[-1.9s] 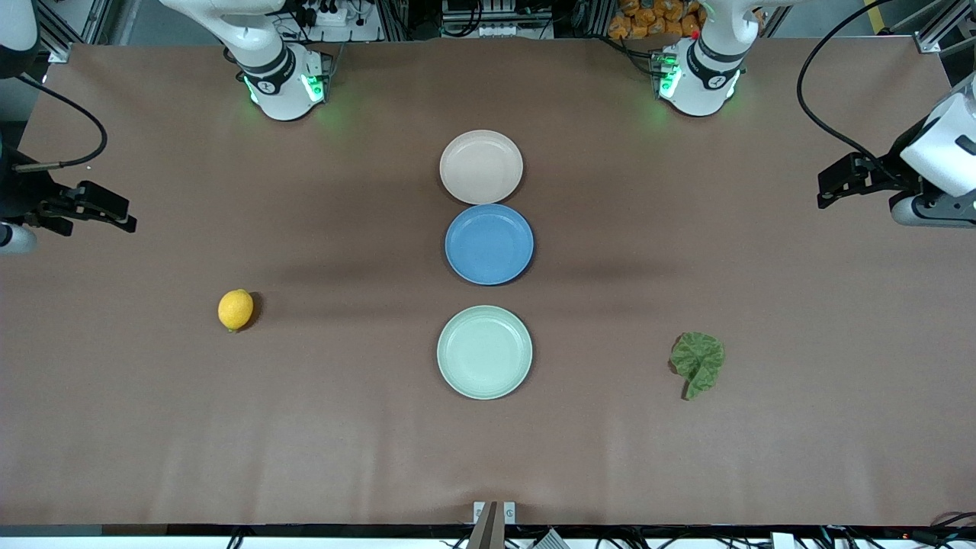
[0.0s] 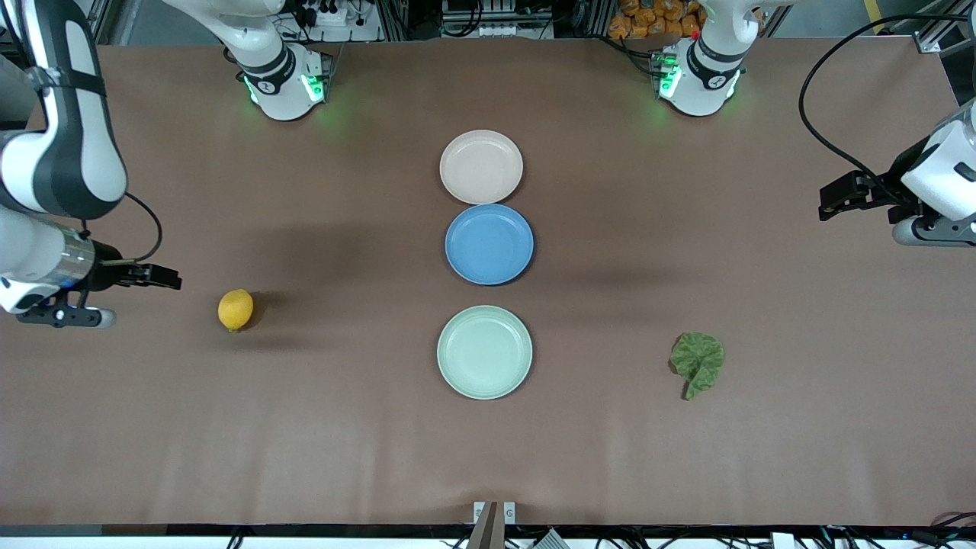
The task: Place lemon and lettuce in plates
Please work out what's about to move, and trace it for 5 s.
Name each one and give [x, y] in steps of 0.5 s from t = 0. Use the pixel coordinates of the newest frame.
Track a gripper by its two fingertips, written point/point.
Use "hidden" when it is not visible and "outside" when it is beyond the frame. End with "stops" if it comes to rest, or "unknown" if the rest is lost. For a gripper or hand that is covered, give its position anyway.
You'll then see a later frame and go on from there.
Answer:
yellow lemon: [235, 310] [235, 310] [235, 310] [235, 310] [235, 310] [235, 310] [235, 310] [235, 310] [239, 310] [246, 307] [276, 291]
green lettuce leaf: [697, 363] [697, 363] [697, 363] [697, 363] [697, 363] [697, 363] [697, 363] [697, 363] [702, 368] [711, 370] [661, 369]
robot's left gripper: [823, 216]/[886, 218] [822, 217]/[885, 219] [780, 279]/[834, 282] [762, 291]/[814, 295] [736, 315]/[784, 319] [717, 337]/[761, 341] [699, 349]/[740, 353] [683, 352]/[722, 357] [690, 358]/[715, 361] [704, 363]/[705, 363] [685, 376]/[686, 376]
robot's right gripper: [132, 282]/[178, 284] [153, 280]/[197, 285] [164, 281]/[207, 287] [173, 286]/[214, 294] [183, 290]/[222, 300] [197, 299]/[233, 313] [210, 297]/[244, 312] [221, 299]/[255, 311] [225, 299]/[257, 308] [237, 297]/[262, 304] [245, 291]/[271, 297]

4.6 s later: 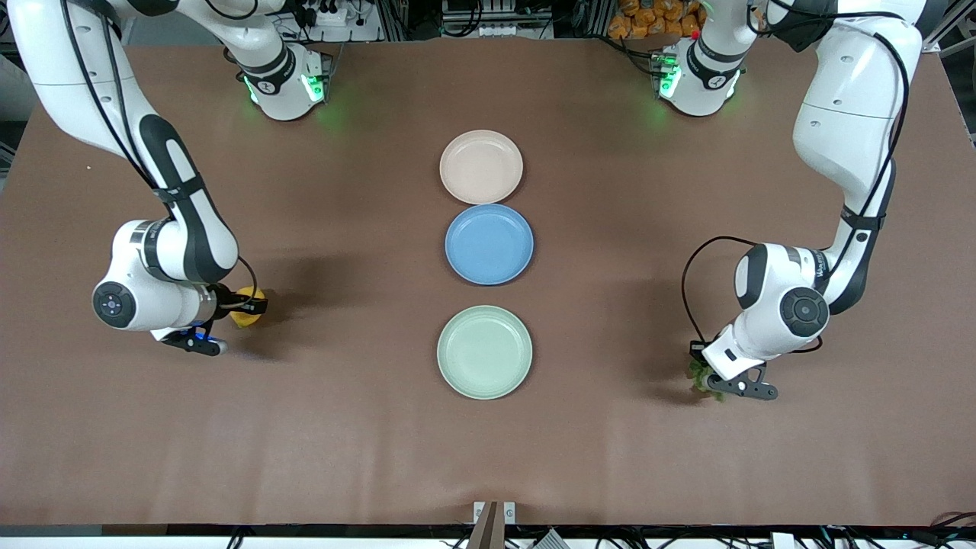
yellow lemon: [247, 307] [279, 289] [311, 272] [352, 244] [394, 213] [437, 182] [447, 175] [457, 169] stops
green lettuce leaf: [712, 371] [655, 369] [599, 366] [556, 362] [518, 357] [479, 352] stops
robot's left gripper: [704, 364]/[705, 364] [679, 376]/[680, 377] [598, 359]/[599, 360] [529, 341]/[530, 341] [482, 335]/[485, 335] [474, 344]/[502, 341] [528, 366]/[571, 358] [634, 343]/[686, 336] [742, 297]/[801, 289] [795, 250]/[859, 241] [831, 219]/[898, 209]
robot's right gripper: [238, 297]/[263, 303] [251, 289]/[276, 295] [302, 262]/[325, 270] [331, 241]/[356, 249] [380, 197]/[405, 208] [431, 168]/[454, 183] [459, 148]/[480, 163] [460, 148]/[483, 167] [449, 166]/[476, 188] [402, 212]/[433, 233] [341, 245]/[374, 259]

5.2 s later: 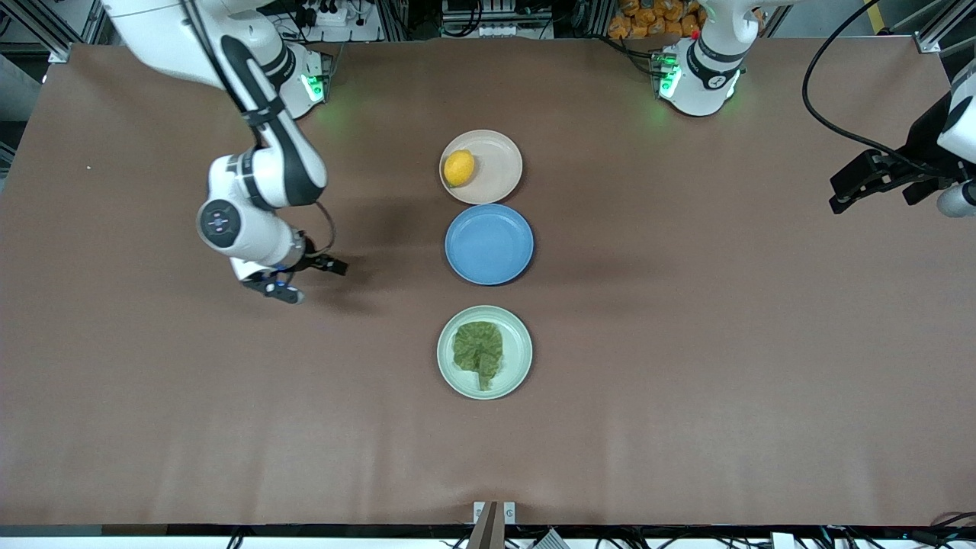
robot's left gripper: [836, 209]/[903, 201] [824, 202]/[890, 196] [820, 200]/[885, 194] [813, 197]/[878, 191] stops
robot's right gripper: [310, 256]/[345, 268] [242, 268]/[279, 275] [225, 271]/[263, 276] [206, 270]/[247, 270] [178, 257]/[224, 253] [147, 260]/[198, 255] [101, 242]/[159, 237] [70, 227]/[132, 222] [51, 219]/[115, 216] [39, 214]/[105, 212] [40, 214]/[103, 212]

